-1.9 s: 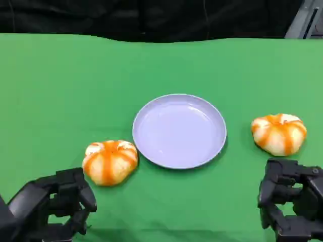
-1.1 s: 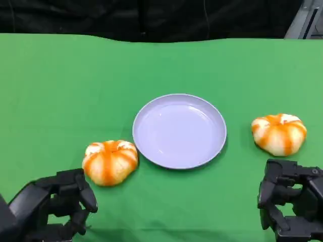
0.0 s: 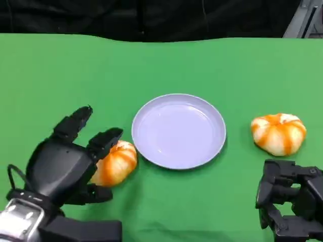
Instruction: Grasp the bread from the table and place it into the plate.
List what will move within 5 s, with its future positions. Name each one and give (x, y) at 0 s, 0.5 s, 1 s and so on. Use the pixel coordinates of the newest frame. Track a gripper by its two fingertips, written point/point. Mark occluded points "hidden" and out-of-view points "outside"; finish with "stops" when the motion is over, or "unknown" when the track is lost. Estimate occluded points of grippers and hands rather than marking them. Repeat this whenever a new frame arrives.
round orange-striped bread: (110, 162) (110, 162) (110, 162) (110, 162) (112, 157) (109, 135) (106, 112) (121, 111) (146, 124) (171, 138) (176, 141)
left gripper: (111, 195)/(121, 131) (110, 201)/(115, 143) (112, 197)/(115, 144) (118, 194)/(120, 145) (120, 182)/(121, 142) (116, 158)/(116, 123) (113, 135)/(112, 104) (122, 129)/(125, 97) (139, 136)/(151, 98) (157, 142)/(177, 98) (161, 142)/(175, 92)
right gripper: (263, 227)/(258, 207) (263, 227)/(257, 207) (262, 227)/(257, 207) (261, 228)/(256, 208) (261, 228)/(256, 209) (261, 229)/(255, 209) (260, 229)/(255, 209) (258, 229)/(252, 210) (254, 230)/(249, 211) (251, 231)/(245, 212) (251, 231)/(245, 212)

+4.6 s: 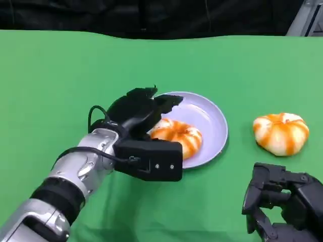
left gripper: (160, 144)/(182, 98) (161, 141)/(174, 90) (162, 139)/(165, 82) (158, 139)/(160, 83) (152, 140)/(156, 86) (147, 141)/(152, 89) (123, 167)/(132, 120) (112, 180)/(124, 136) (111, 182)/(124, 139) (109, 191)/(122, 149) (108, 196)/(122, 155)
right gripper: (250, 231)/(244, 213) (251, 231)/(245, 212) (251, 231)/(245, 211) (251, 231)/(245, 211) (250, 231)/(244, 212) (250, 231)/(244, 212) (250, 229)/(244, 209) (252, 228)/(245, 207) stops

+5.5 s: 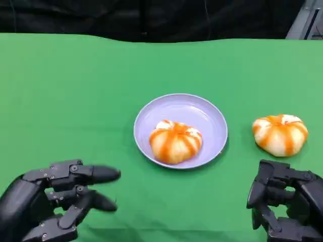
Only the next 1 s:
left gripper: (93, 194)/(120, 174) (77, 216)/(93, 231) (75, 219)/(90, 234)

